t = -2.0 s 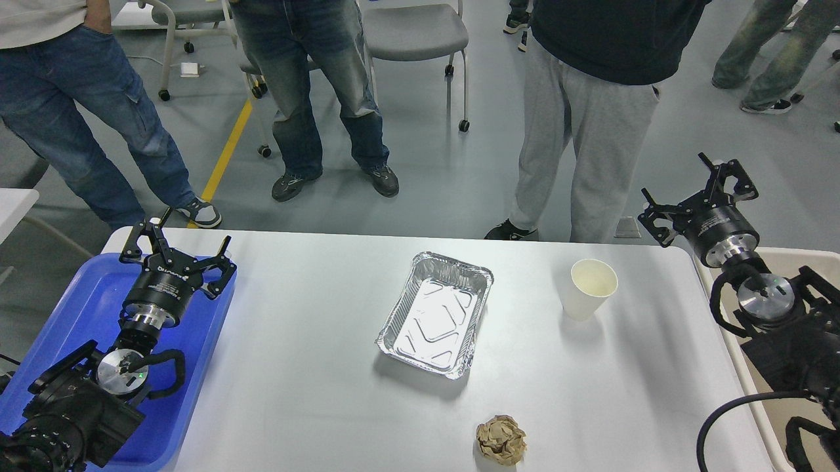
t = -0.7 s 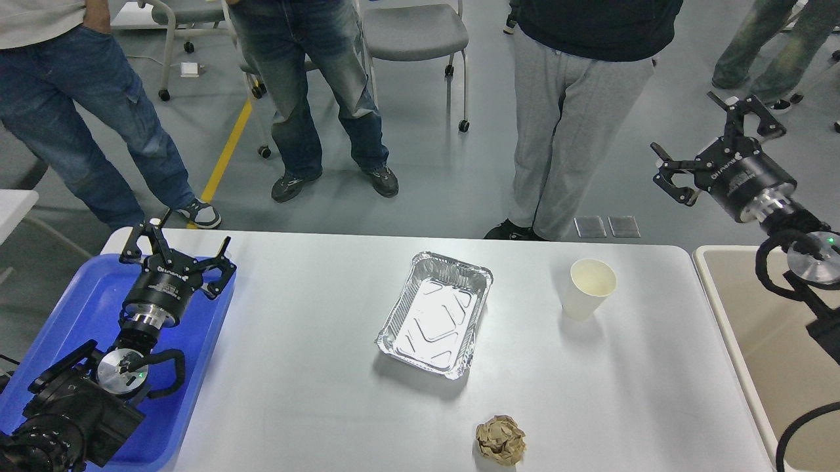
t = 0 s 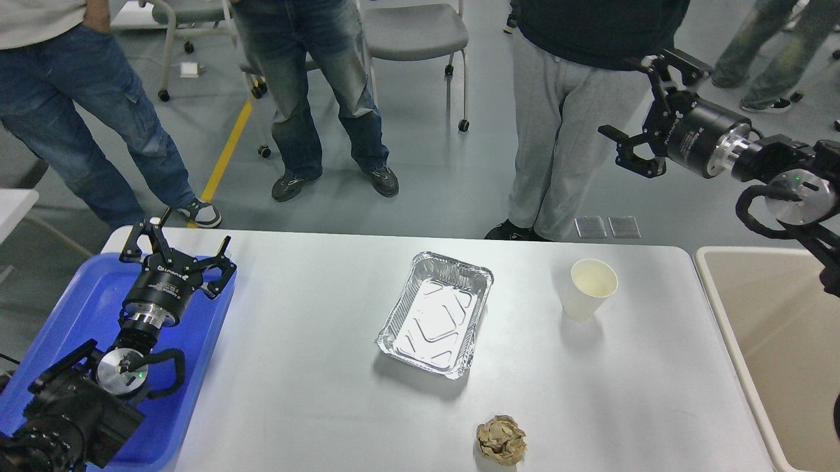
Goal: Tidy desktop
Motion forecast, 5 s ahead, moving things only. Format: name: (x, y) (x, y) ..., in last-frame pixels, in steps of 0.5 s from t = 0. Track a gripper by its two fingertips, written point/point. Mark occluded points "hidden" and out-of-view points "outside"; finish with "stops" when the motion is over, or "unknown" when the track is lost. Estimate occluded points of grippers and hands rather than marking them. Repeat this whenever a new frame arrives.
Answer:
white paper cup: (589, 288) (589, 288) (589, 288) (589, 288) (589, 288) (589, 288) (589, 288) (593, 291) (595, 282) (604, 246) (637, 178)
robot's right gripper: (635, 47)/(609, 111) (646, 43)/(644, 106) (642, 129)/(675, 165) (585, 208)/(631, 219) (588, 250)/(636, 249) (588, 256)/(635, 254) (590, 267)/(624, 266) (602, 276)/(602, 276) (600, 275)/(600, 275) (612, 231)/(612, 231) (654, 156)/(654, 156)

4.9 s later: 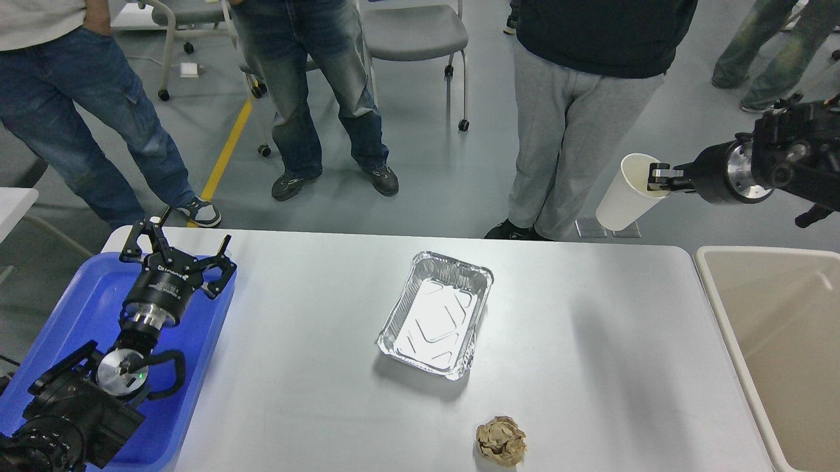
white paper cup: (630, 193) (663, 123) hidden hidden (833, 290) (817, 321) (815, 336) hidden hidden hidden hidden
robot's right gripper: (647, 167)/(647, 167) (687, 107)/(687, 107) (808, 89)/(808, 89) outside outside outside outside outside/(832, 398) outside/(806, 361) (787, 225)/(744, 266) (749, 135)/(698, 176)

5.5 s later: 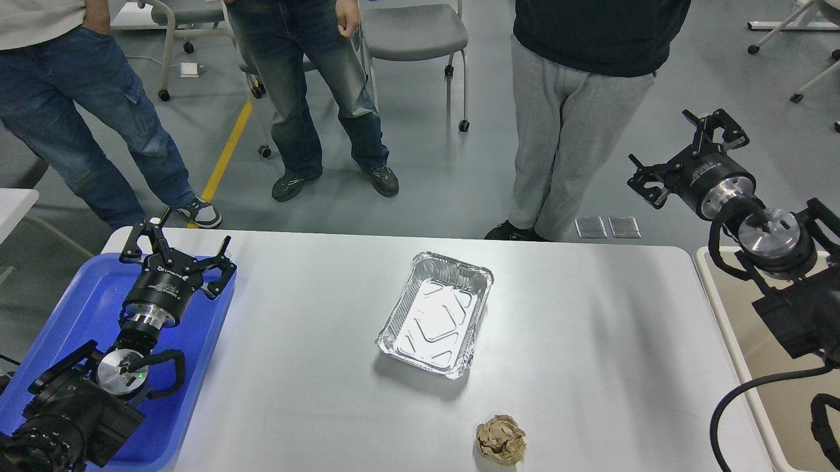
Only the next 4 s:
robot's right gripper: (690, 116)/(639, 154) (654, 126)/(604, 161) (650, 143)/(601, 175) (644, 158)/(601, 195) (614, 153)/(580, 195) (614, 158)/(582, 200) (636, 162)/(604, 203) (642, 162)/(609, 202) (624, 157)/(591, 197)

